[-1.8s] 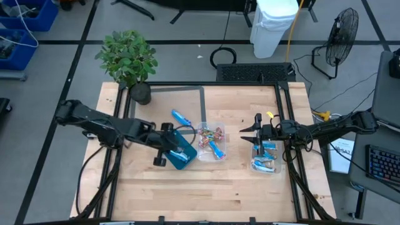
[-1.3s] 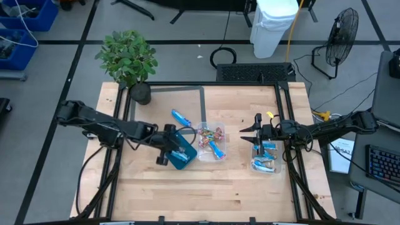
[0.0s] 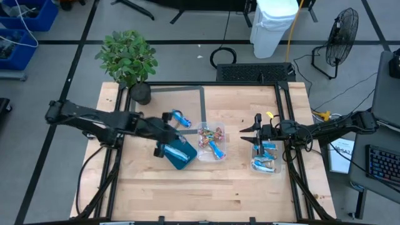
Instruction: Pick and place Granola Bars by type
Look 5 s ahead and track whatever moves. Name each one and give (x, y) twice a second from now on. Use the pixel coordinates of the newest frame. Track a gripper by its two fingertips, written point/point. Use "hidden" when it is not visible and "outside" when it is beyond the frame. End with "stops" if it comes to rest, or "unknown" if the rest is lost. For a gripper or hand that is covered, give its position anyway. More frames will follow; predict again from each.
blue and silver granola bar: (179, 137) (169, 122) (170, 126) (174, 135) (177, 144) hidden hidden hidden (178, 146) stops
robot's left gripper: (180, 138)/(180, 138) (171, 122)/(171, 122) (158, 108)/(158, 108) (167, 117)/(167, 117) (176, 142)/(176, 142) (178, 148)/(178, 148) (178, 146)/(178, 147) (183, 137)/(183, 142) (179, 113)/(181, 118) (180, 108)/(180, 117) (178, 111)/(178, 120)

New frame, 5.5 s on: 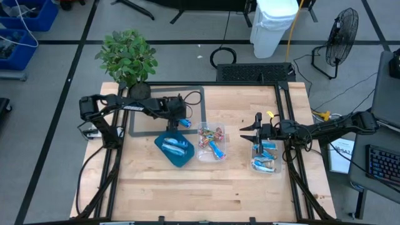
teal plastic container: (174, 148) (172, 151) (172, 151) (173, 151) (173, 151) (172, 154) (171, 156) stops
bright blue granola bar: (181, 118) (181, 119) (181, 119) (181, 119) (181, 119) (182, 117) (182, 115) (182, 112) (178, 117) (173, 134) (170, 152)
blue and silver granola bar: (176, 142) (174, 146) (173, 147) (173, 147) (173, 147) (173, 151) (173, 155) stops
light blue granola bar: (174, 150) (171, 152) (171, 152) (171, 153) (171, 153) (169, 156) (168, 160) stops
robot's left gripper: (178, 112)/(178, 120) (178, 114)/(178, 123) (180, 111)/(179, 120) (178, 111)/(176, 119) (177, 111)/(176, 117) (176, 112)/(175, 118) (175, 112)/(175, 115) (177, 110)/(177, 111) (178, 113)/(178, 113) (173, 141)/(173, 141) (174, 156)/(174, 157)

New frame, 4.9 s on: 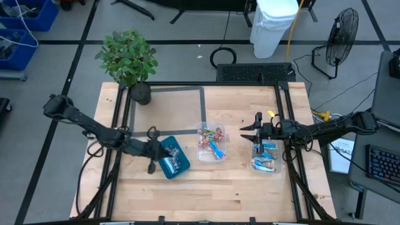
bright blue granola bar: (169, 151) (172, 156) (167, 152) (165, 150) (170, 152) (176, 162) stops
robot's left gripper: (173, 155)/(173, 155) (175, 158)/(175, 159) (172, 153)/(172, 153) (166, 154)/(166, 154) (167, 150)/(166, 154) (167, 144)/(166, 149) (162, 135)/(162, 140) (161, 128)/(161, 133) stops
robot's right gripper: (240, 134)/(240, 129) (240, 134)/(240, 129) (240, 134)/(240, 129) (240, 134)/(240, 129) (240, 134)/(240, 129) (240, 134)/(240, 129) (245, 133)/(245, 128) (249, 132)/(249, 127) (251, 125)/(252, 121) stops

